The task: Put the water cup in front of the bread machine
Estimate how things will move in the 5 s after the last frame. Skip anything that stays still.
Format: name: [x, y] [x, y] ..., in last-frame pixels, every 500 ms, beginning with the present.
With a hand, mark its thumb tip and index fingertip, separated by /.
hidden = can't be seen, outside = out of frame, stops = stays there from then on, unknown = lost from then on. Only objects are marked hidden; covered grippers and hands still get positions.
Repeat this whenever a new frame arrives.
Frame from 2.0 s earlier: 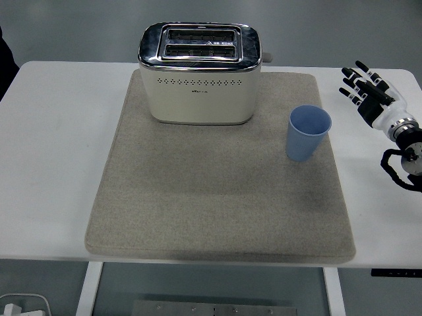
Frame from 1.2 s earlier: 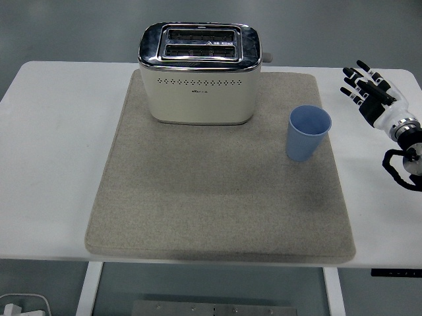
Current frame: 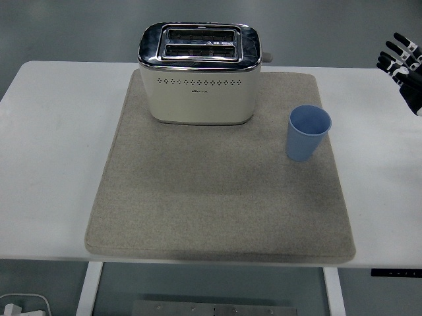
black and white robot hand: [396, 75]/[395, 34] [421, 81]/[421, 35] [405, 101]/[417, 63] [391, 126]/[404, 87] [360, 143]/[374, 101] [339, 149]/[353, 107] [328, 150]/[342, 108] [316, 151]/[331, 109] [306, 148]/[320, 107] [301, 144]/[318, 103] [300, 137]/[316, 95]

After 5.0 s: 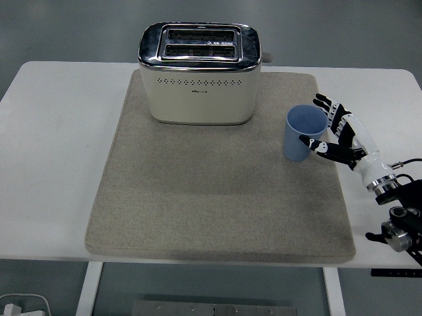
blue plastic cup: [305, 132] [306, 131] [305, 130] [304, 132] [304, 132] [303, 132] [301, 132] [301, 132] [299, 132] stops
black and white robot hand: [300, 137]/[316, 95] [303, 140]/[319, 99] [300, 136]/[317, 95] [295, 143]/[310, 102] [293, 145]/[307, 104] [293, 144]/[306, 104] [291, 145]/[303, 105] [287, 145]/[301, 106] [282, 141]/[295, 102] [281, 142]/[293, 103] [281, 139]/[290, 102]

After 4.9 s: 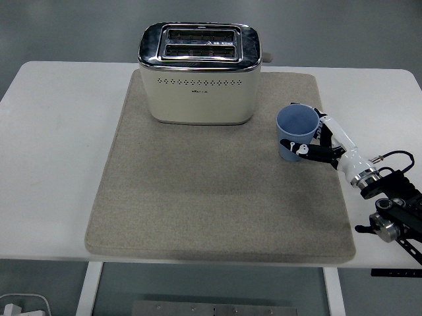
blue plastic cup: [296, 132] [295, 125] [289, 121] [270, 124] [247, 129] [220, 131] [203, 132] [197, 133] [198, 132] [200, 134] [202, 134]
black and white robot hand: [281, 141]/[291, 103] [279, 135]/[288, 97] [273, 131]/[280, 91] [256, 136]/[260, 94] [233, 141]/[236, 99] [207, 145]/[208, 102] [189, 145]/[193, 104] [183, 144]/[189, 105] [184, 143]/[190, 104] [186, 145]/[192, 106] [189, 145]/[195, 107]

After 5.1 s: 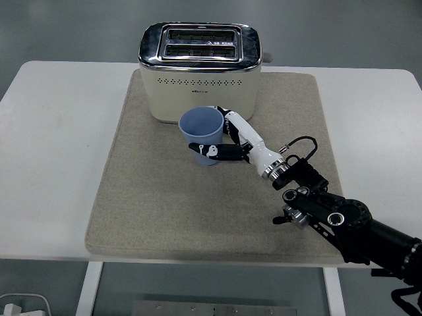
blue plastic cup: [202, 134] [204, 133] [204, 135] [203, 135] [206, 134] [210, 134] stops
black and white robot hand: [189, 145]/[195, 107] [190, 147]/[195, 106] [191, 147]/[199, 101] [189, 147]/[197, 100] [193, 145]/[200, 99] [200, 144]/[207, 98] [208, 144]/[215, 98] [224, 140]/[232, 95] [252, 132]/[264, 89] [302, 109]/[318, 75] [336, 88]/[357, 63]

